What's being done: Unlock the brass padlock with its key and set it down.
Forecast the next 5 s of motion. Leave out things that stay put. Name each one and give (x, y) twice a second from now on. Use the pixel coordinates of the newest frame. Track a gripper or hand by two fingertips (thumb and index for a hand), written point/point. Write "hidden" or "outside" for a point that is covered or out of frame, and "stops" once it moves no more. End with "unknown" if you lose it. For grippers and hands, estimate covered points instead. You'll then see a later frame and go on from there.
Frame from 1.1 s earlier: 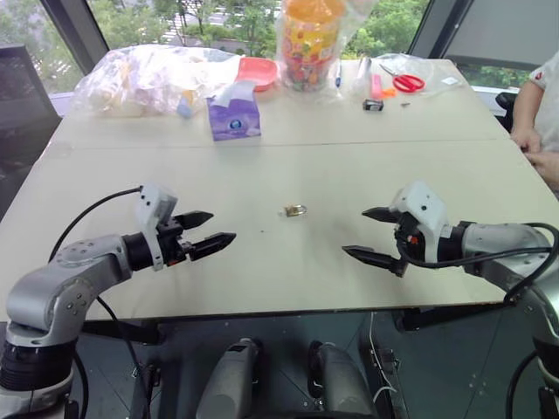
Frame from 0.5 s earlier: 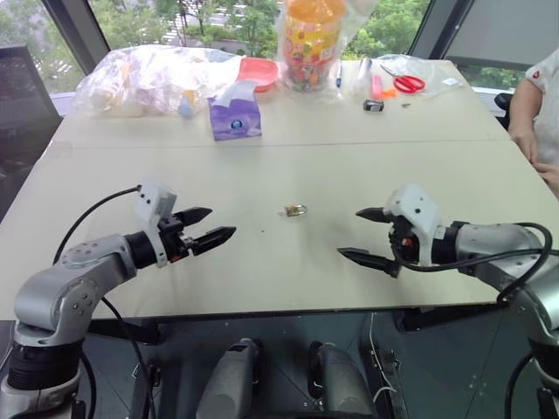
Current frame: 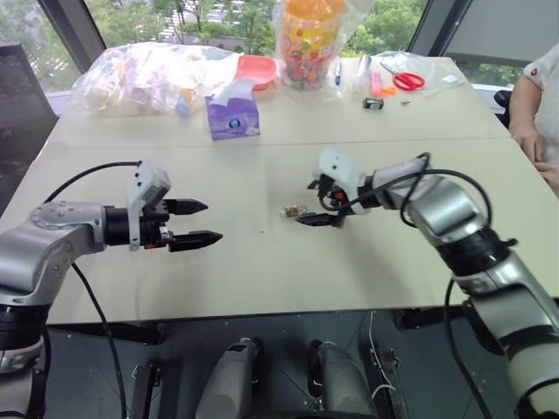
brass padlock with key: (293, 210) (287, 210) (279, 202) (270, 171) (271, 164) (273, 166) (279, 171) (274, 173) (273, 171) (272, 166) (271, 164)
left gripper: (224, 236)/(209, 207) (230, 233)/(213, 206) (239, 220)/(222, 199) (252, 167)/(241, 158) (261, 166)/(256, 162) (264, 167)/(261, 164) (269, 173)/(266, 169) (268, 174)/(261, 163) (274, 174)/(268, 164) (274, 169)/(269, 162) (273, 166)/(268, 160)
right gripper: (295, 219)/(307, 188) (286, 219)/(293, 198) (278, 208)/(280, 195) (268, 178)/(268, 162) (269, 172)/(269, 156) (271, 173)/(272, 158) (276, 178)/(277, 163) (271, 180)/(272, 164) (270, 178)/(271, 162) (276, 173)/(284, 145) (284, 166)/(305, 120)
human hand on the left: (542, 150)/(537, 162) (533, 150)/(528, 162) (525, 150)/(520, 161) stops
human hand on the right: (535, 164)/(539, 173) (527, 163)/(532, 172) (520, 162)/(526, 172) stops

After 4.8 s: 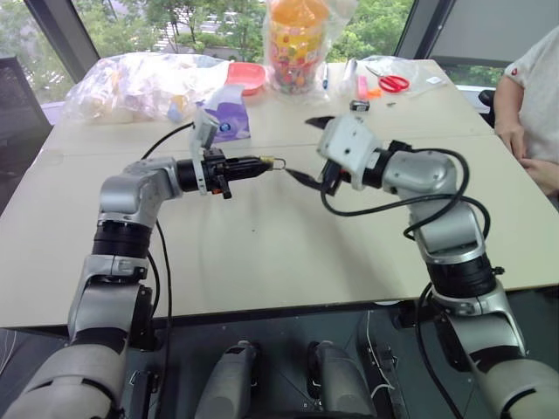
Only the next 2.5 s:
brass padlock with key: (269, 163) (273, 165) (274, 168) (288, 177) (306, 200) (317, 216)
left gripper: (272, 166)/(266, 160) (276, 167)/(271, 161) (276, 171)/(270, 163) (290, 177)/(284, 171) (314, 195)/(307, 197) (325, 206)/(318, 209)
right gripper: (285, 168)/(304, 121) (283, 163)/(305, 119) (284, 171)/(305, 130) (312, 185)/(334, 150) (337, 213)/(355, 193) (352, 230)/(368, 220)
human hand on the left: (527, 148)/(521, 159) (530, 151)/(524, 162) (532, 111)/(536, 122) (542, 83)/(552, 92) outside outside
human hand on the right: (520, 160)/(528, 170) (523, 163)/(528, 172) (524, 161)/(525, 167) (534, 163)/(530, 168) stops

